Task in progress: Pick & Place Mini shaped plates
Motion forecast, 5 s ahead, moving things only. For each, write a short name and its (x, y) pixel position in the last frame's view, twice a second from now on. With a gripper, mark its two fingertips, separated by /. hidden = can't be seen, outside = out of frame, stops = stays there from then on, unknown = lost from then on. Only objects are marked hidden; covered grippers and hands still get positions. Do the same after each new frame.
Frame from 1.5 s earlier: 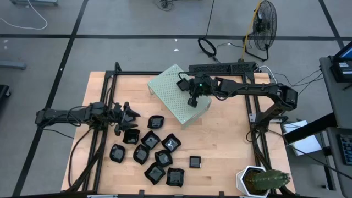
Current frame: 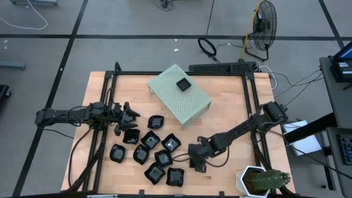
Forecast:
small black square dish: (195, 162) (195, 162) (193, 162) (192, 162) (191, 162) (191, 162) (192, 160) (190, 160) (184, 124) (186, 86) (185, 83)
robot's right gripper: (194, 160)/(195, 155) (193, 158)/(194, 154) (195, 156)/(196, 153) (192, 156)/(192, 156) (192, 151)/(193, 149) (191, 157)/(191, 152) (192, 157)/(192, 153) (191, 155)/(191, 155) (185, 125)/(185, 125) (191, 81)/(191, 81) (187, 80)/(187, 80)

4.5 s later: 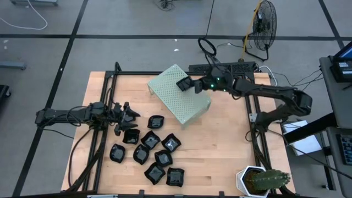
black leaf-shaped dish: (128, 116) (128, 116) (128, 116) (128, 116) (128, 116) (128, 116) (128, 116) (128, 116) (130, 116) (135, 115) (139, 115)
robot's left gripper: (141, 116)/(138, 125) (141, 116)/(138, 125) (141, 116)/(138, 125) (141, 116)/(138, 125) (141, 116)/(138, 125) (141, 114)/(138, 124) (140, 106)/(139, 115) (137, 99)/(140, 107) (139, 107)/(142, 113) (133, 114)/(140, 116) (143, 114)/(150, 118)
robot's right gripper: (191, 80)/(191, 80) (187, 80)/(187, 80) (187, 79)/(188, 78) (189, 87)/(190, 84) (206, 116)/(205, 114) (212, 120)/(212, 120) (213, 105)/(213, 105) (220, 94)/(220, 94) stops

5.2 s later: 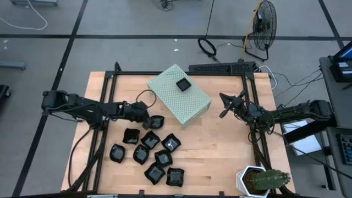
black leaf-shaped dish: (141, 115) (142, 115) (144, 115) (145, 115) (145, 115) (147, 111) (151, 100) (158, 83) (164, 83) stops
robot's left gripper: (150, 116)/(155, 122) (146, 118)/(152, 122) (137, 110)/(145, 113) (137, 112)/(144, 115) (141, 114)/(143, 115) (143, 112)/(144, 113) (146, 100)/(146, 100) (152, 76)/(152, 76) (159, 80)/(160, 80) (156, 83)/(156, 83) (154, 81)/(156, 81)

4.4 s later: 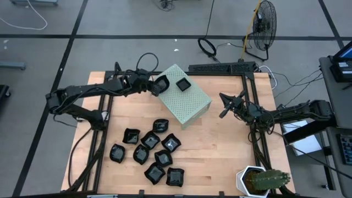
black leaf-shaped dish: (161, 125) (161, 125) (161, 125) (161, 125) (161, 125) (160, 125) (160, 125) (158, 125) (160, 120) (161, 93) (166, 78)
robot's left gripper: (156, 83)/(156, 83) (155, 81)/(156, 81) (157, 84)/(159, 86) (156, 106)/(159, 113) (154, 117)/(159, 124) (153, 118)/(157, 124) (154, 119)/(156, 123) (155, 120)/(155, 120) (156, 115)/(156, 115) (155, 87)/(156, 88) (159, 76)/(159, 76)

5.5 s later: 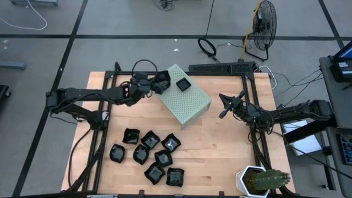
robot's left gripper: (155, 77)/(155, 78) (155, 79)/(156, 79) (154, 79)/(159, 81) (144, 108)/(148, 112) (151, 126)/(154, 131) (164, 138)/(164, 145) (163, 149)/(162, 156) (163, 147)/(163, 153) (164, 146)/(164, 153) (165, 149)/(165, 152) (166, 149)/(166, 149)

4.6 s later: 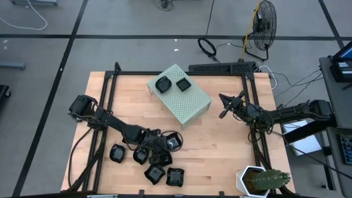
black leaf-shaped dish: (163, 158) (164, 151) (170, 117) (165, 79) (167, 75) (163, 81) (163, 82) stops
robot's left gripper: (165, 150)/(165, 151) (167, 146)/(167, 146) (166, 110)/(166, 110) (156, 77)/(156, 77) (160, 76)/(161, 76) (156, 80)/(157, 80) (155, 81)/(156, 81) (155, 81)/(157, 81) (162, 88)/(164, 90) (144, 122)/(146, 123) (108, 151)/(112, 151)

